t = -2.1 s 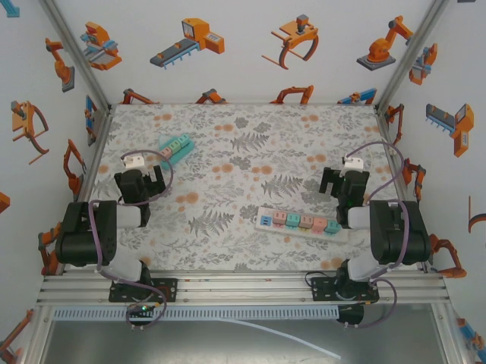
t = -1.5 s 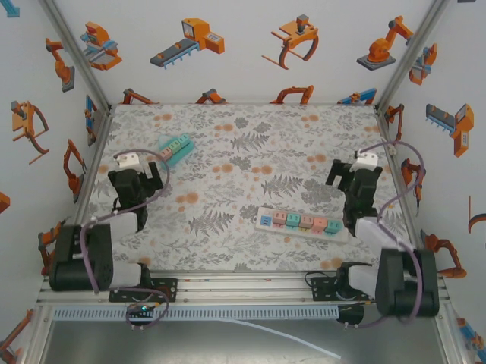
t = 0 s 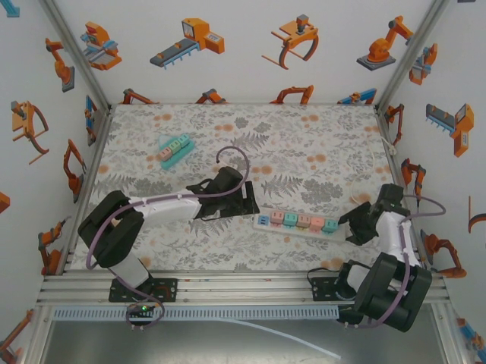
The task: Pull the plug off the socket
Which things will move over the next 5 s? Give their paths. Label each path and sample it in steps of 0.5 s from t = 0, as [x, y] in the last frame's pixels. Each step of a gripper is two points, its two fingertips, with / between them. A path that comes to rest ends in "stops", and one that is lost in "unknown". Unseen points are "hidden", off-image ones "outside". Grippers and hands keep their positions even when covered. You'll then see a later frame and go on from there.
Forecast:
white power strip: [299, 224] [286, 218] [271, 214] [251, 215] [239, 217] [241, 216] stops
teal plug: [330, 226] [315, 220] [299, 212] [278, 208] [266, 209] [268, 211] stops
salmon pink plug: [317, 224] [302, 217] [286, 211] [265, 209] [253, 210] [254, 212] stops
dusty pink plug: [303, 221] [289, 214] [273, 209] [252, 210] [240, 212] [241, 213] stops
teal plug: [290, 219] [276, 212] [260, 209] [239, 212] [227, 215] [228, 214] [230, 214] [230, 214] [229, 213] stops
dusty pink plug: [276, 217] [263, 210] [247, 208] [226, 214] [214, 216] [215, 215] [217, 214] [217, 214] [217, 213] [216, 212] [218, 209]
robot's left gripper: [240, 202]/[257, 200] [233, 206]/[248, 203] [229, 196]/[238, 194] [196, 212]/[206, 209] [187, 210]/[198, 206] [187, 209]/[200, 204] [180, 205]/[199, 203] [180, 207]/[199, 205] [182, 212]/[202, 210] [185, 210]/[202, 208] [188, 206]/[205, 205]
robot's right gripper: [350, 218]/[357, 231] [333, 216]/[340, 227] [319, 201]/[327, 209] [285, 188]/[294, 194] [283, 197]/[291, 204] [288, 183]/[300, 190] [271, 189]/[281, 175] [262, 219]/[262, 203] [259, 216]/[259, 207] stops

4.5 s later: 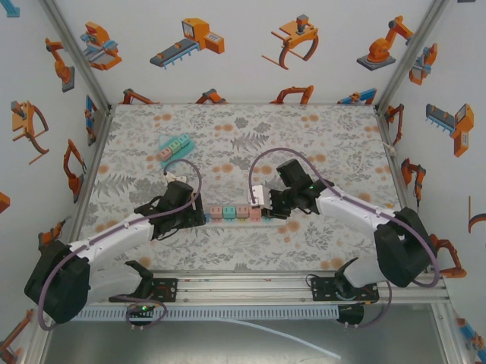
teal plug: [268, 213] [269, 213] [270, 210] [271, 201] [274, 191] [286, 209] [285, 233] [285, 230] [287, 231] [289, 232] [292, 234]
robot's left gripper: [184, 210]/[202, 208] [188, 207]/[204, 205] [191, 203]/[207, 202] [192, 203]/[208, 203] [186, 209]/[204, 209] [208, 196]/[227, 205] [214, 199]/[230, 212] [213, 200]/[229, 213] [210, 199]/[228, 212] [197, 195]/[218, 206] [177, 199]/[202, 201]
robot's right gripper: [257, 215]/[257, 206] [258, 214]/[258, 206] [259, 212]/[260, 204] [258, 206]/[259, 198] [268, 173]/[275, 169] [294, 192]/[300, 195] [294, 216]/[299, 221] [291, 213]/[295, 218] [297, 216]/[303, 223] [302, 205]/[311, 213] [277, 183]/[288, 175]

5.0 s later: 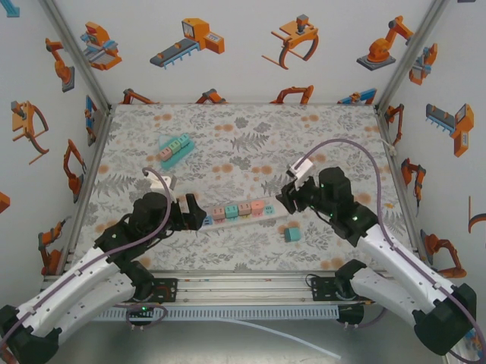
salmon pink plug: [257, 206] [257, 206] [257, 207] [257, 208] [258, 209] [258, 208] [258, 208] [259, 209] [260, 210] [267, 216] [276, 224]
robot's left gripper: [176, 199]/[201, 201] [172, 207]/[195, 202] [177, 212]/[200, 204] [181, 213]/[200, 207] [188, 213]/[201, 208] [191, 213]/[204, 210] [193, 210]/[206, 208] [195, 208]/[209, 207] [196, 206]/[210, 205] [189, 204]/[207, 203] [200, 187]/[220, 200]
robot's right gripper: [275, 186]/[285, 176] [258, 208]/[258, 192] [249, 212]/[246, 198] [247, 211]/[245, 203] [247, 212]/[245, 204] [247, 211]/[246, 203] [247, 209]/[246, 201] [248, 212]/[248, 204] [250, 212]/[249, 204] [247, 192]/[251, 184] [279, 201]/[286, 203]

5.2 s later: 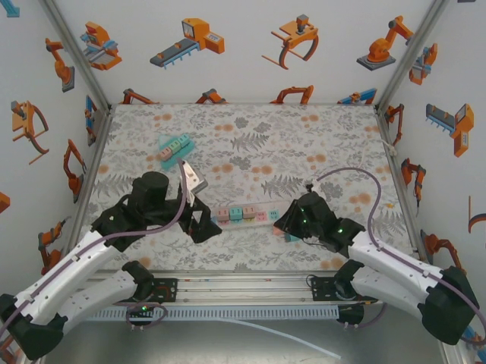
salmon pink plug: [279, 227] [272, 231] [270, 233] [273, 235] stops
robot's left gripper: [209, 198]/[223, 219] [216, 213]/[223, 242] [215, 212]/[224, 241] [214, 211]/[223, 239] [206, 204]/[221, 229] [181, 193]/[205, 199] [178, 203]/[196, 197] [182, 205]/[200, 199] [189, 210]/[203, 205] [199, 211]/[209, 208] [200, 211]/[209, 209]
robot's right gripper: [282, 212]/[288, 215] [272, 215]/[278, 219] [271, 217]/[278, 221] [276, 219]/[286, 223] [282, 203]/[293, 206] [266, 190]/[276, 177] [242, 207]/[242, 191] [239, 217]/[238, 205] stops

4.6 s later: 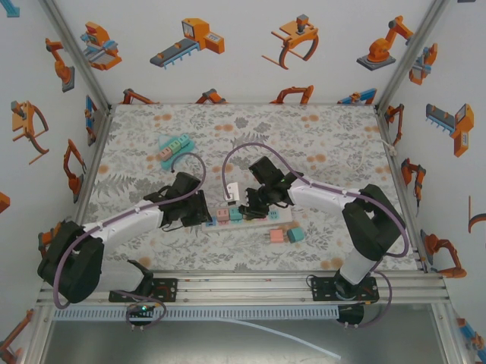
dusty pink plug: [249, 212] [248, 211] [248, 208] [250, 204] [273, 187] [316, 207] [314, 218] [312, 227] stops
robot's left gripper: [199, 211]/[209, 208] [200, 211]/[210, 209] [200, 211]/[210, 209] [200, 208]/[210, 207] [194, 193]/[210, 192] [203, 193]/[221, 205] [205, 197]/[219, 214] [205, 196]/[221, 212] [204, 195]/[220, 212] [197, 192]/[217, 207] [180, 190]/[204, 196]
robot's right gripper: [238, 215]/[237, 207] [237, 215]/[237, 207] [237, 211]/[237, 204] [239, 204]/[240, 196] [269, 172]/[274, 170] [316, 191]/[321, 195] [317, 209]/[322, 214] [310, 213]/[314, 219] [308, 210]/[316, 219] [314, 208]/[325, 220] [286, 179]/[301, 178]

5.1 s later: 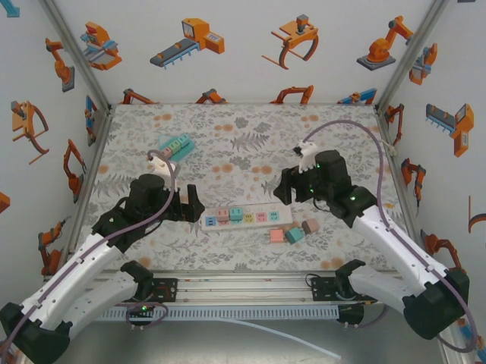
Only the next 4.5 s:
teal plug: [236, 214] [236, 214] [236, 214] [235, 214] [235, 215] [234, 215] [234, 213] [234, 206] [244, 196] [259, 214]
robot's left gripper: [176, 191]/[202, 195] [171, 198]/[196, 196] [178, 203]/[202, 198] [193, 207]/[207, 204] [197, 211]/[209, 209] [199, 210]/[208, 208] [199, 209]/[208, 208] [198, 209]/[208, 207] [193, 199]/[207, 198] [193, 187]/[206, 195]
robot's right gripper: [276, 178]/[291, 173] [237, 223]/[236, 200] [226, 218]/[225, 207] [225, 218]/[225, 209] [224, 217]/[224, 208] [224, 217]/[224, 208] [224, 216]/[224, 208] [222, 211]/[223, 202] [234, 184]/[241, 178] [266, 197]/[273, 199]

